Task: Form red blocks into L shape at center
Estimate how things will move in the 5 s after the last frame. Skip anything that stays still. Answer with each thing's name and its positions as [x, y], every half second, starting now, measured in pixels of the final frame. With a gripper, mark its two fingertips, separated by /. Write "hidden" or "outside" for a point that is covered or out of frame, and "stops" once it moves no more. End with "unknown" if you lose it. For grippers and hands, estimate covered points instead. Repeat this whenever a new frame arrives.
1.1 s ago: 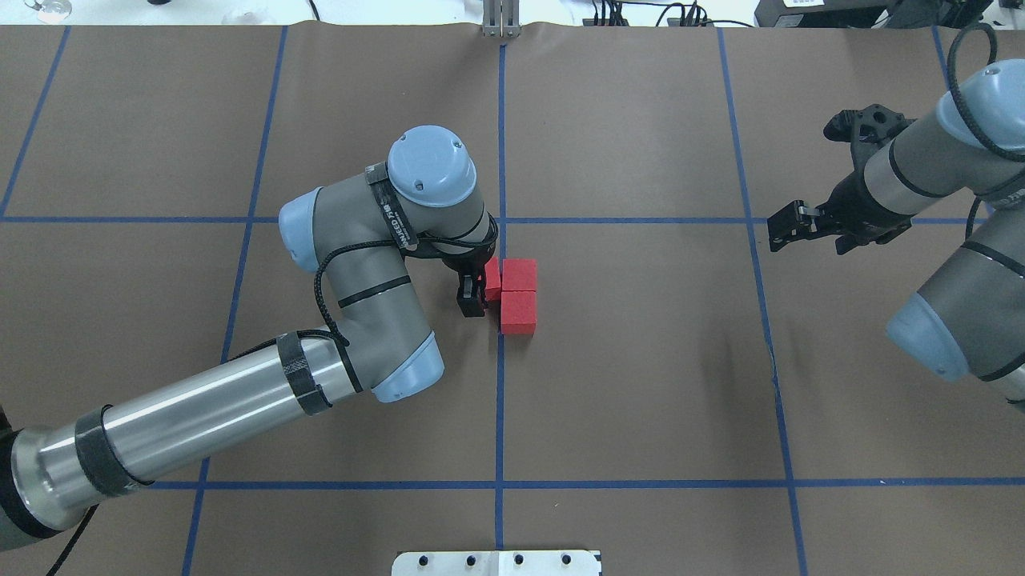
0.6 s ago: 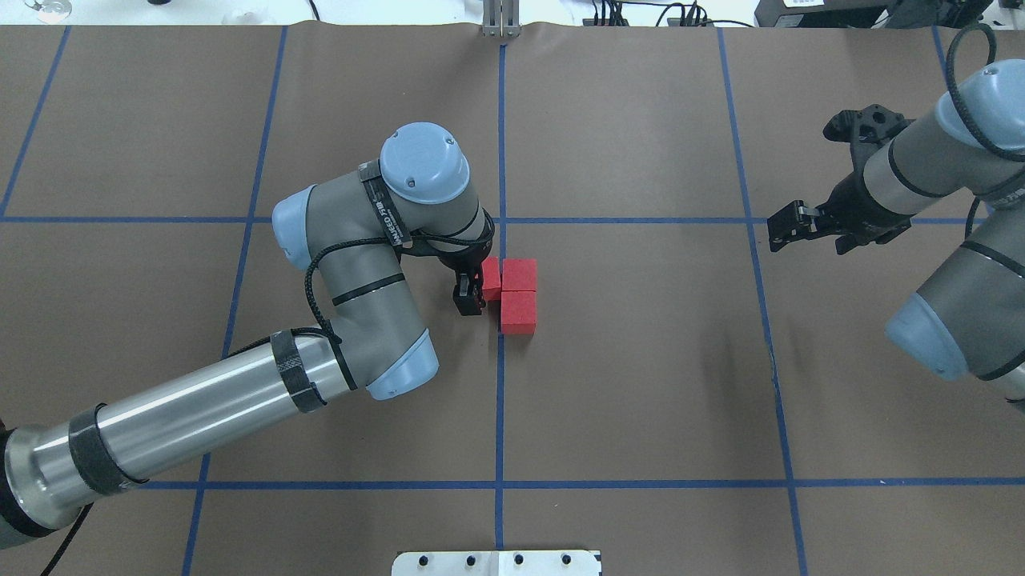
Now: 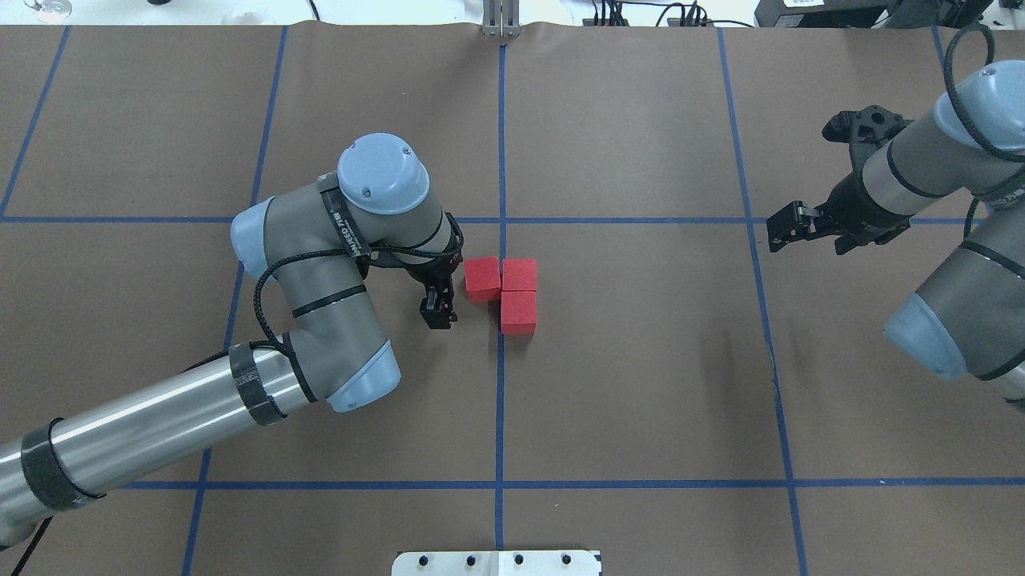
robot's left gripper: [453, 318]/[458, 264] [446, 327]/[453, 273] [452, 330]/[460, 276] [456, 330]/[464, 275] [448, 328]/[456, 274] [384, 342]/[407, 286] [220, 360]/[273, 312] [38, 338]/[109, 312] outside outside outside
robot's right gripper: [774, 247]/[835, 248] [774, 247]/[835, 248] [774, 247]/[835, 248] [774, 246]/[835, 248] [774, 246]/[835, 248] [777, 245]/[838, 246] [792, 230]/[854, 233] [848, 205]/[911, 209] [930, 206]/[993, 205] [977, 201]/outside [994, 195]/outside

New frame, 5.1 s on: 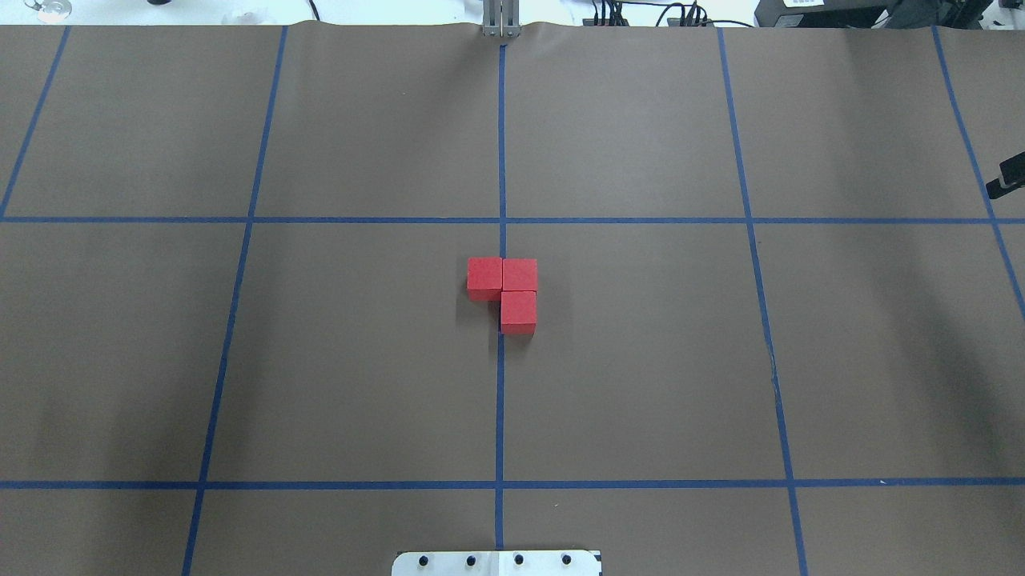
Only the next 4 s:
robot's right gripper: [993, 192]/outside [977, 178]/outside [975, 177]/outside [977, 177]/outside [989, 181]/outside [1001, 183]/outside [1002, 179]/outside [1002, 180]/outside [989, 159]/outside

